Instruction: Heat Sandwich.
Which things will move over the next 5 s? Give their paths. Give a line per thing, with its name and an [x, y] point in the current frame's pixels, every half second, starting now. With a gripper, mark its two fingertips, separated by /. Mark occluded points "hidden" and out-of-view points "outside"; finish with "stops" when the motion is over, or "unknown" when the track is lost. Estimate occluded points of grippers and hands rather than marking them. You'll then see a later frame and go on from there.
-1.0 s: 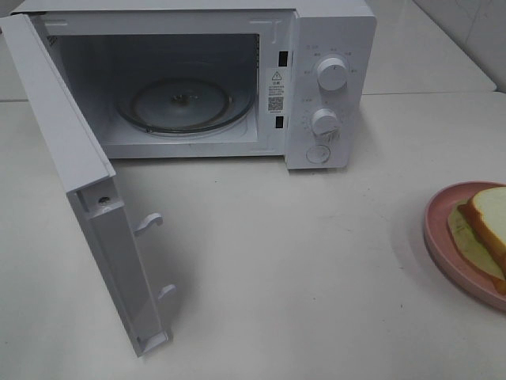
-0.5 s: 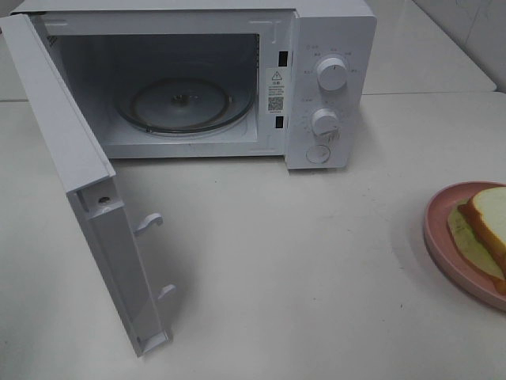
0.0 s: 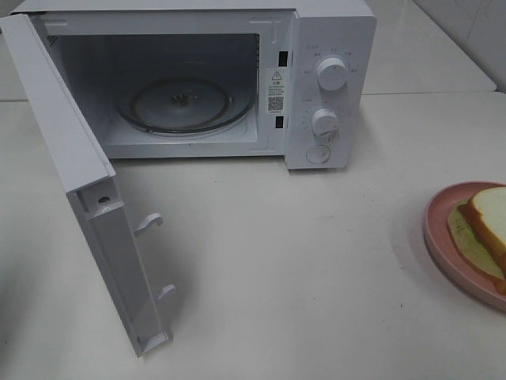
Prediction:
white microwave door: [81, 173] [81, 173] [81, 173] [127, 149] [156, 110] [161, 101] [162, 98] stops
black robot gripper: outside outside outside [92, 173]/[87, 131] [155, 159]/[145, 119] [222, 134]/[205, 99] [261, 122]/[243, 89] [288, 119]/[271, 85] [299, 124]/[280, 90] [301, 132]/[273, 102] [281, 153]/[234, 131]

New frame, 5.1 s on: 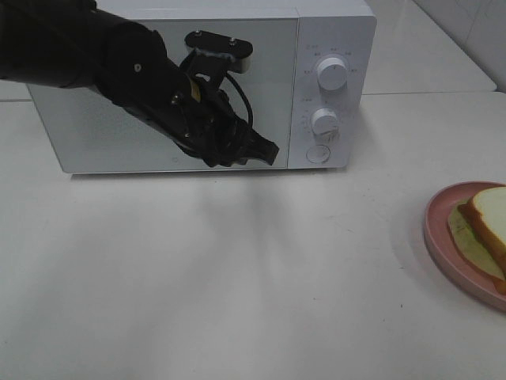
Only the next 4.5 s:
black robot gripper: [274, 158]/[221, 139] [255, 189]/[180, 168] [207, 243]/[129, 212] [138, 226]/[70, 190] [45, 146]/[12, 114] outside outside outside outside outside

